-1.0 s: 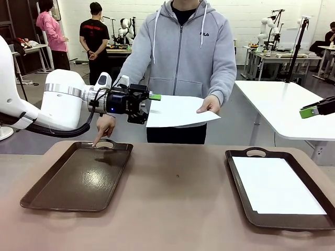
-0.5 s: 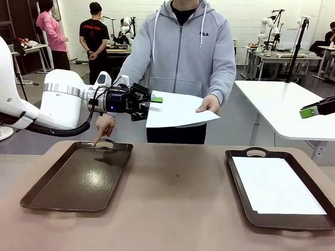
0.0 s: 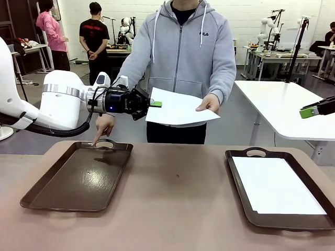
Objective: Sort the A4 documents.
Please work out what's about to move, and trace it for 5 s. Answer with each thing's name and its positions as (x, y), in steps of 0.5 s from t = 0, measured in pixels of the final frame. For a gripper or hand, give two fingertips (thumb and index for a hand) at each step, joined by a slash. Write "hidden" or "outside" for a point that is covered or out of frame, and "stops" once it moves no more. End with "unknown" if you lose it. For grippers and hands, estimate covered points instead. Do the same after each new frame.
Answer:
white A4 sheet: (179, 109) (178, 112) (172, 116) (162, 115) (158, 114) (153, 115) (135, 131) (118, 146) (107, 155) (99, 158) (94, 164)
hand on the left: (108, 136)/(92, 145) (108, 136)/(93, 146) (108, 137)/(93, 146) (109, 138)/(94, 148) (109, 137)/(93, 147) (108, 136)/(93, 145) (108, 133)/(93, 143) (107, 130)/(93, 140) stops
hand on the right: (196, 110)/(203, 114) (198, 109)/(204, 113) (204, 120)/(202, 123) (200, 139)/(203, 140) (203, 140)/(206, 141) (205, 140)/(209, 142) (204, 140)/(207, 142) stops
robot's left gripper: (161, 102)/(161, 103) (160, 102)/(160, 102) (160, 102)/(160, 103) (160, 102)/(160, 103) (159, 103)/(159, 103) (146, 96)/(146, 97) (135, 125)/(135, 125) (114, 128)/(114, 129) (101, 139)/(101, 139) (90, 144)/(90, 144) (88, 148)/(87, 149)

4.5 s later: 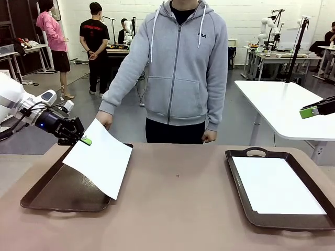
white A4 sheet: (99, 158) (94, 164) (88, 169) (89, 172) (90, 173) (90, 174) (89, 176) stops
hand on the left: (107, 130)/(92, 139) (106, 131)/(91, 139) (104, 131)/(90, 139) (105, 131)/(90, 139) (105, 131)/(91, 140) (105, 131)/(90, 140) (105, 131)/(88, 141) (137, 131)/(133, 132) (144, 135)/(141, 134) (144, 139)/(141, 137) (144, 139)/(141, 137)
robot's left gripper: (90, 144)/(90, 144) (88, 148)/(87, 149) (74, 159)/(74, 159) (74, 159)/(74, 159) (78, 162)/(76, 163) (81, 160)/(72, 164) (80, 157)/(65, 164) (76, 153)/(59, 160) stops

